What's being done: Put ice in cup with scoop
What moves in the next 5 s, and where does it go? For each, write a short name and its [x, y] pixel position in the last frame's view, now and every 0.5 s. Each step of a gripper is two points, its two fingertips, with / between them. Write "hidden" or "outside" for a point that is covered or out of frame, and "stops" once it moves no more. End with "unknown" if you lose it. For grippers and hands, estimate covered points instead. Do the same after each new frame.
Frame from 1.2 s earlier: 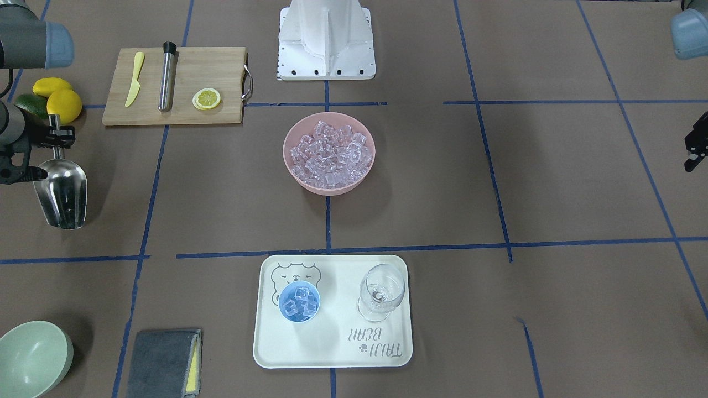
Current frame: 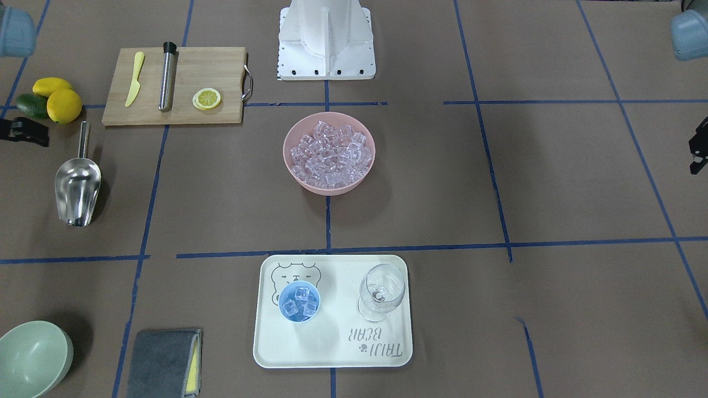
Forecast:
robot's left gripper: outside/[695, 172] outside/[700, 165] outside outside outside outside outside stops
robot's right gripper: [44, 143]/outside outside outside outside outside outside outside outside stops

